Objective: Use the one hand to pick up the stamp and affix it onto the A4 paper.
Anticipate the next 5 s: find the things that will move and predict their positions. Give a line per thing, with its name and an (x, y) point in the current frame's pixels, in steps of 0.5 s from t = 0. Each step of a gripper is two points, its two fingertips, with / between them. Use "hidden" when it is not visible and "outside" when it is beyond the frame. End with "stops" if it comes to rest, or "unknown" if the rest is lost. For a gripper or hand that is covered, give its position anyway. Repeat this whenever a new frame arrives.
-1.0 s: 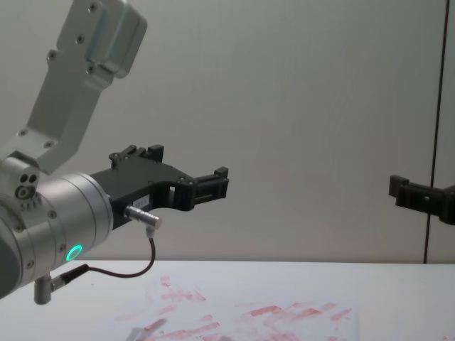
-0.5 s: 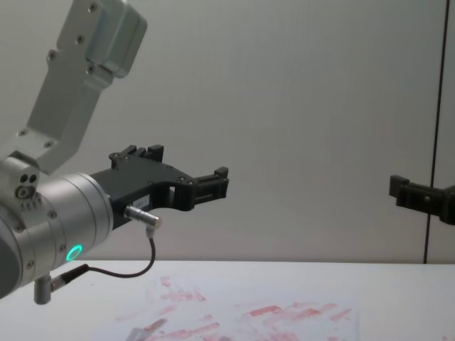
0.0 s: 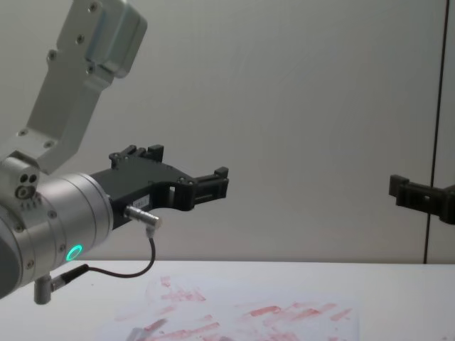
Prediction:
right gripper: (395, 185)/(454, 178) (414, 192)/(454, 188) outside outside outside outside outside outside outside outside (357, 271)/(380, 266)

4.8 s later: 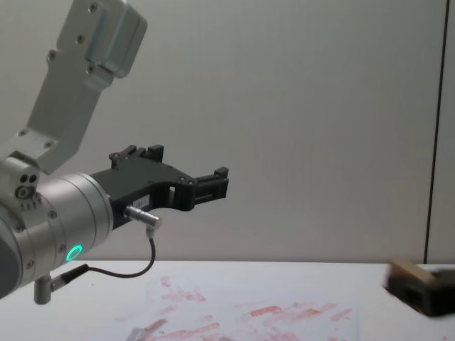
wooden block stamp: (410, 284) (321, 251) (296, 281) (284, 305) (293, 321) (302, 334) (305, 335) (322, 262) (367, 228) (427, 259) hidden
right gripper: (392, 283)/(417, 278) (305, 252)/(326, 247) (282, 285)/(304, 277) (271, 310)/(292, 301) (280, 327)/(302, 318) (290, 340)/(312, 332) (292, 340)/(314, 332) (307, 264)/(328, 259) (350, 227)/(371, 224) outside outside

